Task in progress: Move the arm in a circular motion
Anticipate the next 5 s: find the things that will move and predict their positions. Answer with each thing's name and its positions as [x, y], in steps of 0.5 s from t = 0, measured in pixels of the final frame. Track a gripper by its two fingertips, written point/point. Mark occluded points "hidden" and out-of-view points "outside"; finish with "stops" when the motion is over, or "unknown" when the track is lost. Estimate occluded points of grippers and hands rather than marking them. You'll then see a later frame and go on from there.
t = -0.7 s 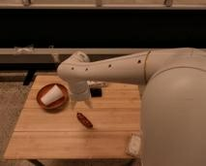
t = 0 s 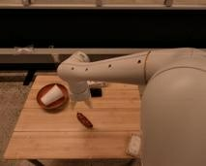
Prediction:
robot's right gripper: [73, 109]/[93, 107] [73, 109]/[93, 107] [73, 109]/[93, 107] [73, 109]/[93, 107] [74, 99]/[93, 97] [65, 85]/[83, 82] [52, 88]/[70, 83] [35, 104]/[55, 94] [18, 131]/[41, 113] [21, 144]/[47, 126] [51, 130]/[74, 120]

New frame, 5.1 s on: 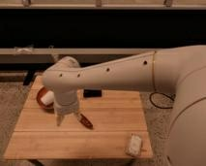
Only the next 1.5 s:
robot's right gripper: [58, 126]/[81, 118] [82, 108]/[103, 106] [89, 90]/[107, 89] [80, 83]/[97, 80]

